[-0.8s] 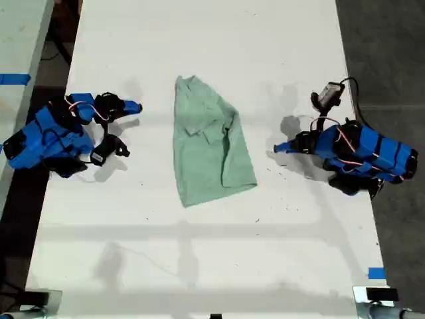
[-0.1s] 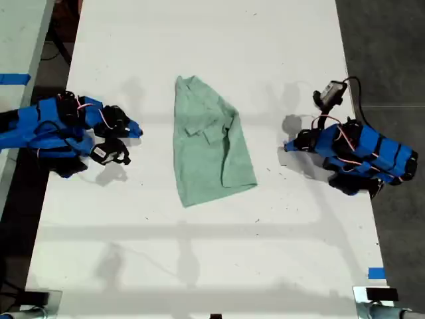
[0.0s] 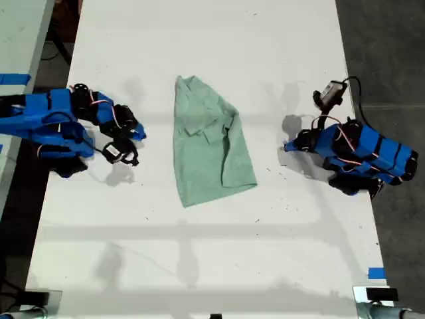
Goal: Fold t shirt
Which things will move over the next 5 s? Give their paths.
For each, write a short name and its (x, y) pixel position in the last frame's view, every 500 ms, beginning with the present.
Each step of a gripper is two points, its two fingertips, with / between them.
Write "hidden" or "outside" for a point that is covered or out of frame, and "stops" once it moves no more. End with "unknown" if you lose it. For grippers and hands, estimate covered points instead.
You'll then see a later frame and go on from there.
robot's left gripper: (147, 135)/(147, 135) (185, 169)/(198, 165) (183, 178)/(194, 175) (185, 180)/(186, 180) (175, 172)/(175, 172) (214, 165)/(218, 165) (211, 137)/(220, 136) (154, 97)/(154, 97) (147, 125)/(148, 123) (144, 118)/(146, 118) (144, 118)/(146, 118)

